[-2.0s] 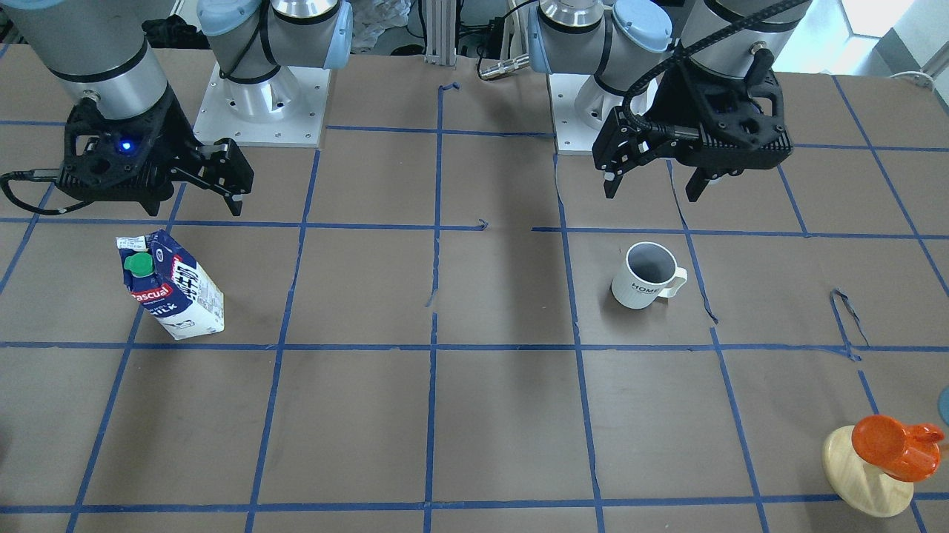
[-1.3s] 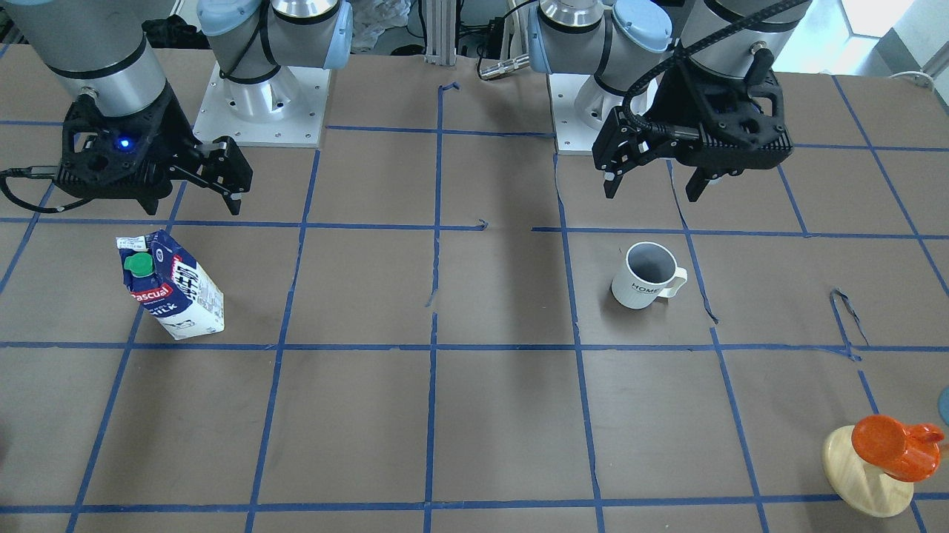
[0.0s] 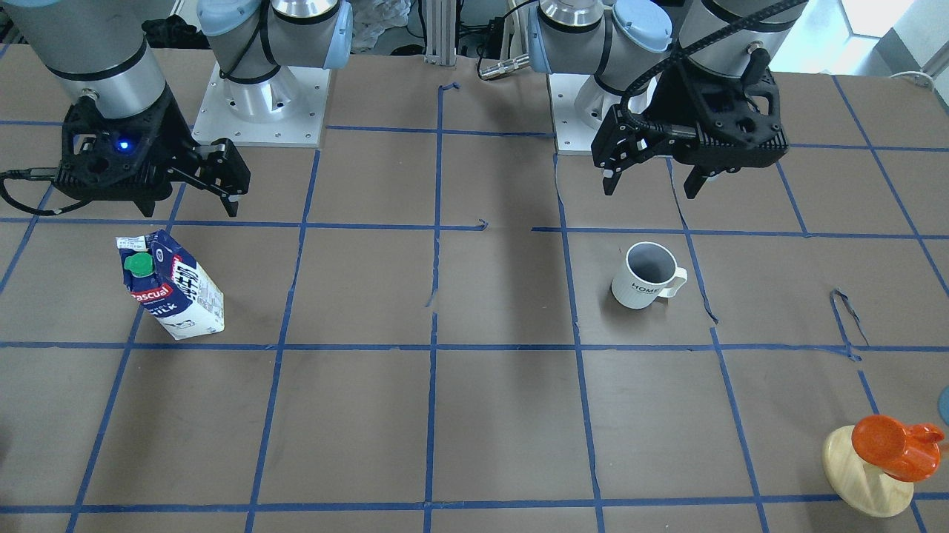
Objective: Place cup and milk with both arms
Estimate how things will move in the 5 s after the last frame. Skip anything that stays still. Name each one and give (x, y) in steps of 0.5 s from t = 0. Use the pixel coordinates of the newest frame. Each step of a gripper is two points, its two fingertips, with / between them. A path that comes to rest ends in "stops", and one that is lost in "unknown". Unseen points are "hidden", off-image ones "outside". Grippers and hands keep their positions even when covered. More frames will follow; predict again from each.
white mug: (647, 275) (647, 275) (647, 275) (647, 275) (647, 275) (647, 275) (647, 275) (625, 270) (575, 258) (524, 246) (483, 238)
robot's left gripper: (684, 192)/(611, 190) (683, 192)/(610, 189) (679, 191)/(607, 189) (653, 208)/(590, 206) (642, 252)/(587, 250) (648, 258)/(598, 255) (630, 263)/(615, 262) (622, 266)/(620, 266) (564, 259)/(562, 259) (484, 228)/(482, 229) (438, 213)/(436, 213)
robot's right gripper: (230, 213)/(154, 213) (229, 213)/(153, 213) (228, 214)/(152, 213) (185, 223)/(109, 222) (175, 238)/(103, 245) (168, 260)/(98, 267) (171, 269)/(104, 277) (173, 265)/(108, 273) (171, 265)/(119, 271) (157, 269)/(130, 272) (147, 271)/(119, 274)

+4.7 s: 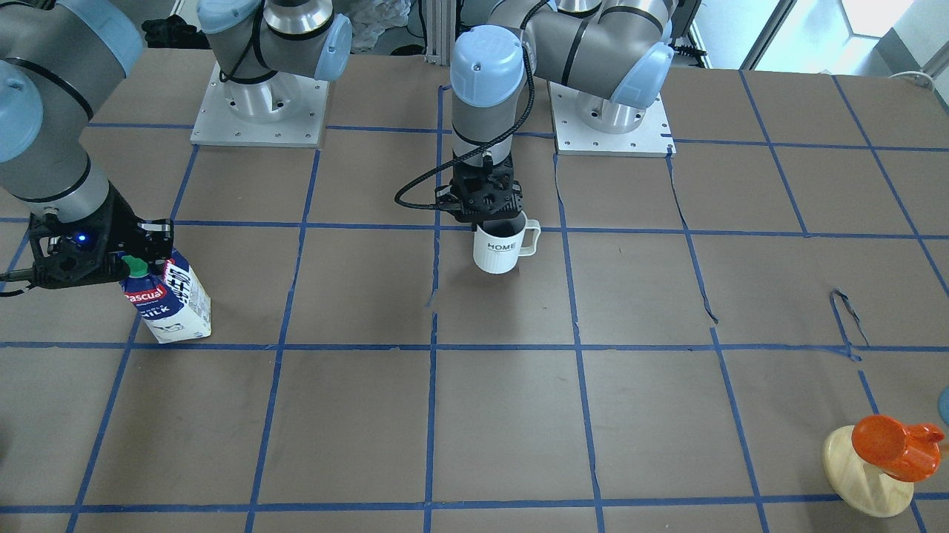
blue and white milk carton: (168, 293) (165, 293) (164, 293) (189, 288) (242, 278) (289, 265) (327, 247) (365, 229) (374, 225) stops
white mug: (503, 241) (468, 235) (442, 231) stops
robot's left gripper: (459, 218)/(457, 218) (429, 213)/(427, 213) (421, 219)/(418, 219) (435, 221)/(394, 220) (485, 227)/(422, 221) (607, 174)/(533, 168) (656, 176)/(586, 169) (669, 181)/(600, 174) (673, 180)/(603, 173) (680, 177)/(610, 172) (682, 177)/(612, 172)
robot's right gripper: (152, 270)/(125, 273) (147, 271)/(119, 273) (152, 268)/(124, 270) (165, 268)/(137, 269) (210, 260)/(184, 260) (302, 236)/(277, 235) (353, 217)/(329, 216) (371, 205)/(348, 203) (379, 201)/(356, 200) (387, 201)/(355, 199) (392, 205)/(341, 202)

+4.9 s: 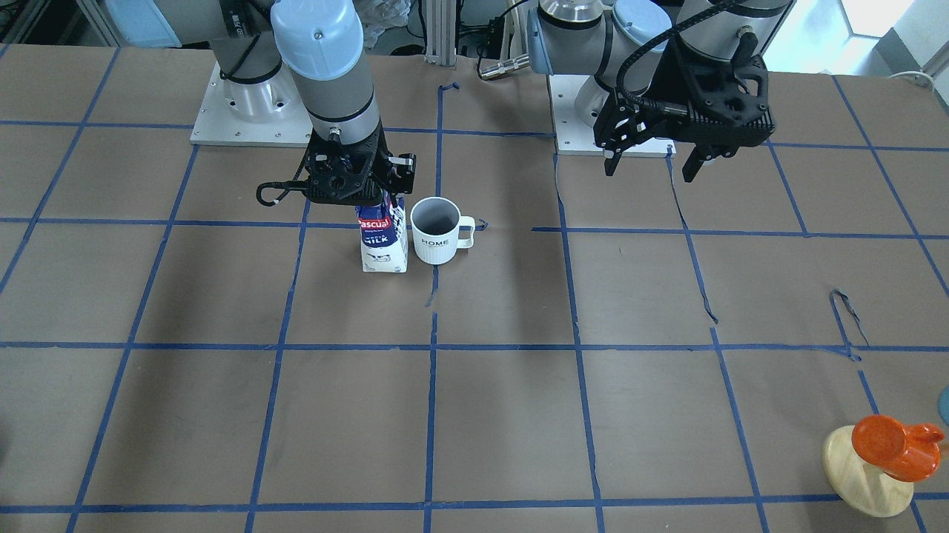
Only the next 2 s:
robot's right gripper: (390, 203)/(349, 200) (376, 211)/(312, 206) (276, 216)/(207, 203) (260, 208)/(189, 196) (265, 202)/(194, 192)

